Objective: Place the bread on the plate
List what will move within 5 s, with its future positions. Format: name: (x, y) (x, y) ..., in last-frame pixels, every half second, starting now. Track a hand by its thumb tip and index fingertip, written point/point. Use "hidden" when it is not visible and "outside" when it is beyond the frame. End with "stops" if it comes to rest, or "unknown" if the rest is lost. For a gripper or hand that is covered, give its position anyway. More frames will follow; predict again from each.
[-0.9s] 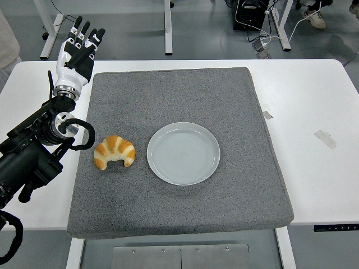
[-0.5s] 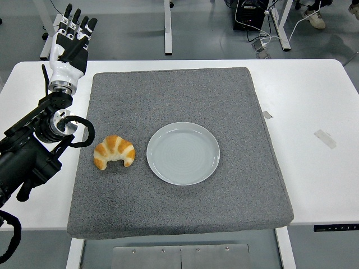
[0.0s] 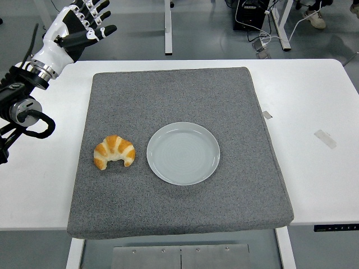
croissant: (114, 151) (114, 151) (114, 151) (114, 151) (114, 151) (114, 151) (114, 151) (109, 155) (107, 147) (110, 138) (119, 91)
black and white robot hand: (116, 27)/(109, 12) (101, 89)/(111, 37) (96, 126)/(119, 81) (97, 152)/(128, 113) (100, 161)/(135, 126) (102, 165)/(137, 133) (107, 167)/(138, 142) (111, 168)/(133, 155) (113, 157)/(131, 151) (116, 148)/(133, 142) (126, 102)/(145, 96)

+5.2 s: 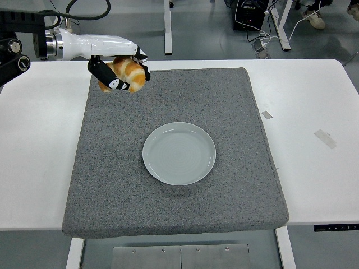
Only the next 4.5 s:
croissant: (123, 75) (150, 66) (178, 94) (178, 123) (174, 145) (170, 152) (179, 150) stops
black and white robot hand: (130, 86)/(149, 80) (156, 78)/(177, 73) (183, 106)/(203, 104) (182, 135)/(200, 134) (178, 156)/(195, 155) (175, 163)/(191, 161) (182, 161)/(204, 155) (185, 152)/(218, 130) (191, 108)/(215, 66) (185, 58)/(186, 7)

